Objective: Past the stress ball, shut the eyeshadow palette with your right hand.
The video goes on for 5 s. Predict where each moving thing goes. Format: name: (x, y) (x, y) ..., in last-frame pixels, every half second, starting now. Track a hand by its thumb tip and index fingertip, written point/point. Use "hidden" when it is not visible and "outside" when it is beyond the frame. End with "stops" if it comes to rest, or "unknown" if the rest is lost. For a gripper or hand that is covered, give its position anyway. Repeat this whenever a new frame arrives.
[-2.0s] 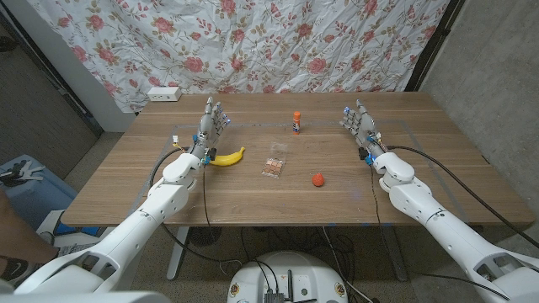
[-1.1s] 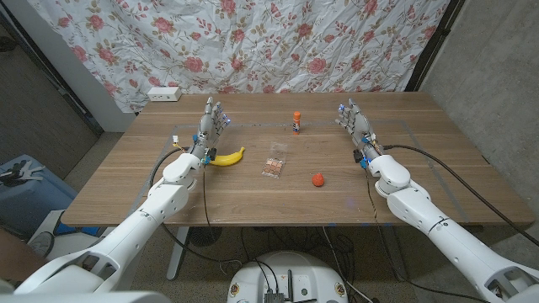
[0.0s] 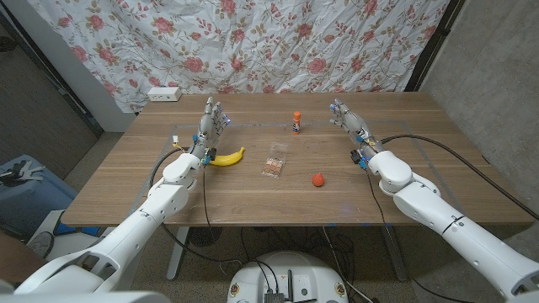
right robot hand: (336, 99)/(332, 106) (328, 100)/(328, 106) (319, 101)/(324, 107) (307, 104)/(312, 109) (297, 108)/(303, 112) (289, 112)/(296, 116) (281, 117)/(288, 120) (274, 121)/(282, 125) (270, 128)/(279, 130) (269, 130)/(278, 132) (269, 134)/(279, 137)

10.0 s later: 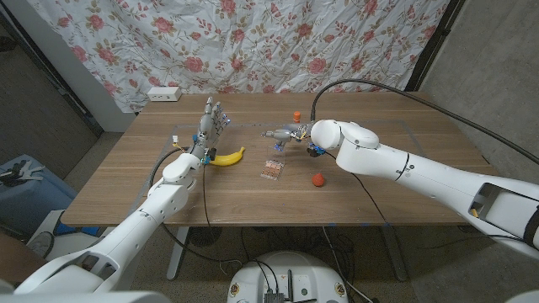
right robot hand: (261, 135)/(277, 147) (259, 137)/(275, 150) (258, 139)/(273, 151) (256, 141)/(271, 153) (256, 144)/(270, 155) (255, 147)/(269, 157) (255, 151)/(268, 159) (257, 156)/(268, 161) (259, 161)/(268, 163) (260, 166)/(266, 166) (261, 172)/(264, 170)

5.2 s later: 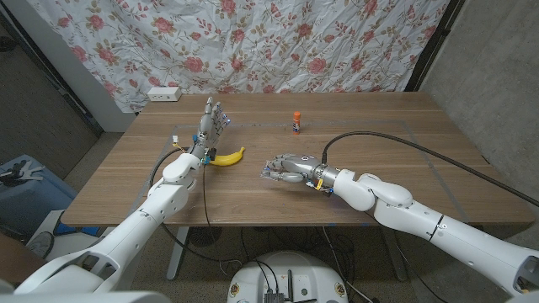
right robot hand: (261, 175)/(264, 171) (262, 176)/(264, 173) (264, 179)/(263, 173) (264, 181)/(262, 174) (264, 183)/(261, 174) (264, 184)/(260, 174) (264, 181)/(262, 173) (263, 174)/(265, 166) (262, 163)/(265, 157) (268, 151)/(271, 147) (277, 139)/(279, 136)

